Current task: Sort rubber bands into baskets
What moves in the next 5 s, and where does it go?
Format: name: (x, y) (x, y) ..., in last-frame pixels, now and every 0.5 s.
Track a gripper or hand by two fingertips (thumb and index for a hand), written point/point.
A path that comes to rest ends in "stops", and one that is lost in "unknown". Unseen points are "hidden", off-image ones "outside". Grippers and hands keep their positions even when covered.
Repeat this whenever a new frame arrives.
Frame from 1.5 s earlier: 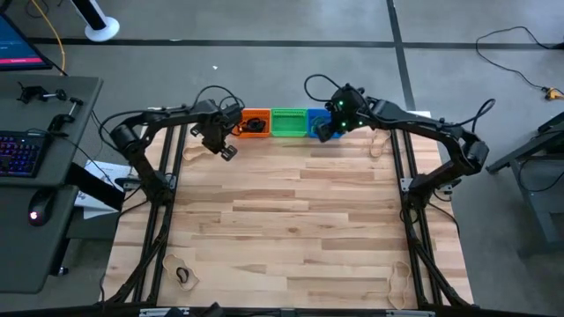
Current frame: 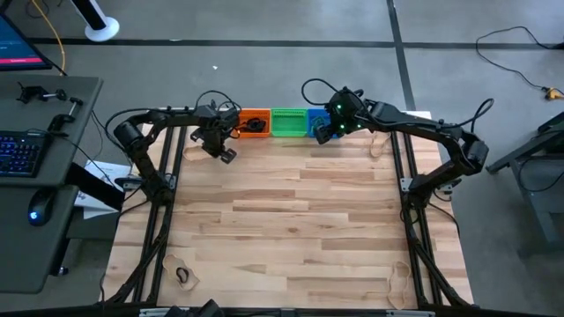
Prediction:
tan rubber band: (198, 152) (229, 141) (260, 130) (285, 121) stops
tan rubber band: (380, 143) (380, 143) (380, 143) (380, 143) (380, 143) (380, 143) (380, 143) (363, 139) (334, 134) (305, 128) (294, 126)
robot's left gripper: (214, 156)/(214, 156) (237, 131)/(237, 131) (288, 111)/(288, 111) (289, 106)/(289, 107) (287, 106)/(293, 110) (264, 142)/(269, 149) (259, 152)/(262, 156) (248, 135)/(249, 140) stops
robot's right gripper: (314, 134)/(323, 130) (309, 135)/(316, 131) (305, 107)/(311, 104) (304, 111)/(310, 108) (303, 118)/(310, 114) (322, 121)/(332, 118) (361, 152)/(373, 150) (361, 159)/(372, 159) (339, 144)/(339, 144) (297, 114)/(297, 114) (288, 113)/(288, 113)

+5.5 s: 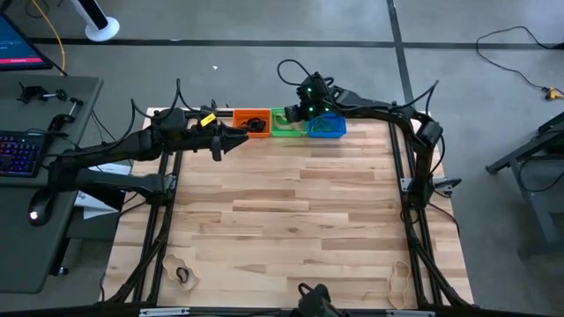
black rubber band: (182, 275) (182, 275) (182, 275) (182, 275) (182, 275) hidden hidden hidden hidden (256, 125) (256, 124)
robot's left gripper: (247, 132)/(249, 137) (245, 150)/(247, 155) (190, 242)/(192, 253) (178, 265)/(177, 278) (182, 270)/(183, 281) (180, 267)/(181, 272) (183, 257)/(183, 257) (237, 151)/(237, 151) (246, 119)/(247, 120) (247, 111)/(254, 116) (249, 130)/(255, 134)
robot's right gripper: (287, 116)/(288, 116) (286, 110)/(294, 108) (296, 111)/(303, 106) (297, 113)/(304, 107) (298, 111)/(306, 106) (298, 111)/(306, 106) (298, 111)/(306, 106) (289, 113)/(294, 109) (294, 111)/(299, 104) (304, 122)/(312, 115) (359, 233)/(369, 226)

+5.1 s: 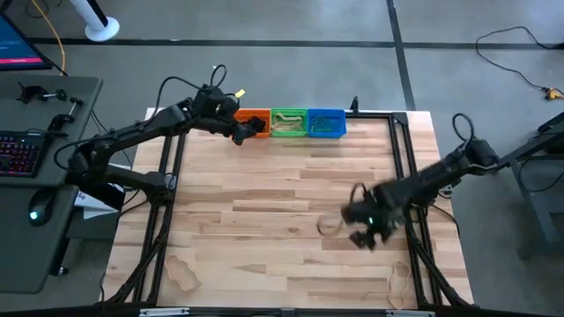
tan rubber band: (399, 284) (399, 284) (399, 284) (392, 284) (333, 234) (299, 165) (285, 124) stops
robot's left gripper: (250, 130)/(256, 134) (252, 128)/(257, 132) (251, 130)/(257, 134) (250, 131)/(256, 134) (240, 101)/(244, 107) (223, 98)/(223, 105) (226, 105)/(225, 112) (224, 100)/(225, 106) (234, 122)/(236, 128) (193, 253)/(194, 265) (191, 261)/(187, 274)
robot's right gripper: (370, 249)/(381, 242) (388, 277)/(401, 273) (388, 271)/(399, 269) (389, 268)/(390, 268) (329, 243)/(329, 243) (272, 132)/(272, 132) (285, 113)/(285, 113) (289, 113)/(290, 112) (290, 115)/(298, 108) (298, 118)/(305, 109) (296, 118)/(303, 109)

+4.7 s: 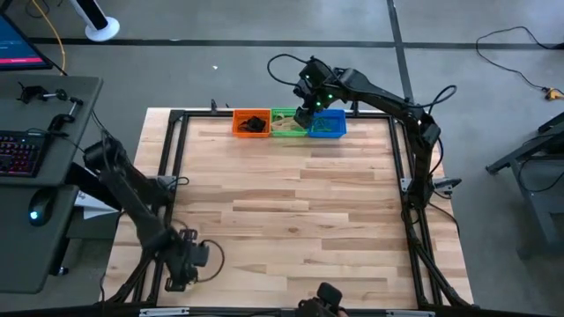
tan rubber band: (182, 273) (182, 273) (196, 258) (274, 141) (291, 122) stops
robot's left gripper: (191, 261)/(189, 274) (192, 261)/(189, 273) (207, 234)/(207, 234) (274, 144)/(274, 144) (294, 103)/(294, 103) (290, 104)/(290, 105) (288, 108)/(294, 114) (268, 136)/(269, 137) (233, 154)/(233, 154) (233, 170)/(233, 170) (233, 171)/(233, 171)
robot's right gripper: (296, 117)/(302, 108) (297, 117)/(303, 108) (307, 113)/(314, 104) (333, 110)/(341, 101) (341, 104)/(351, 96) (342, 102)/(353, 94) (342, 102)/(353, 94) (345, 135)/(351, 129) (342, 158)/(342, 158) (345, 176)/(345, 176) (346, 190)/(346, 190)

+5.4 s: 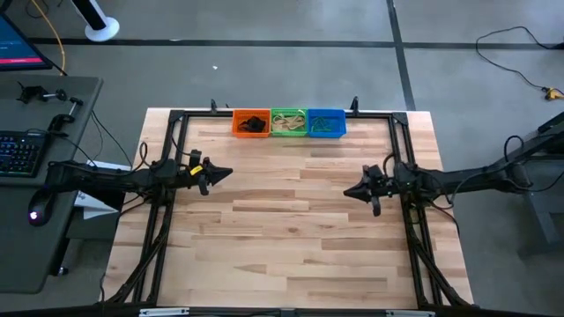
human hand: outside outside outside outside outside outside outside outside (1, 253)/(12, 245) (23, 210)/(36, 191) (23, 211)/(36, 192)
robot's left gripper: (233, 172)/(233, 172) (233, 172)/(233, 172) (219, 157)/(219, 157) (206, 153)/(206, 153) (218, 189)/(218, 189) (221, 193)/(221, 193) stops
robot's right gripper: (344, 193)/(344, 193) (349, 201)/(349, 200) (356, 188)/(356, 188) stops

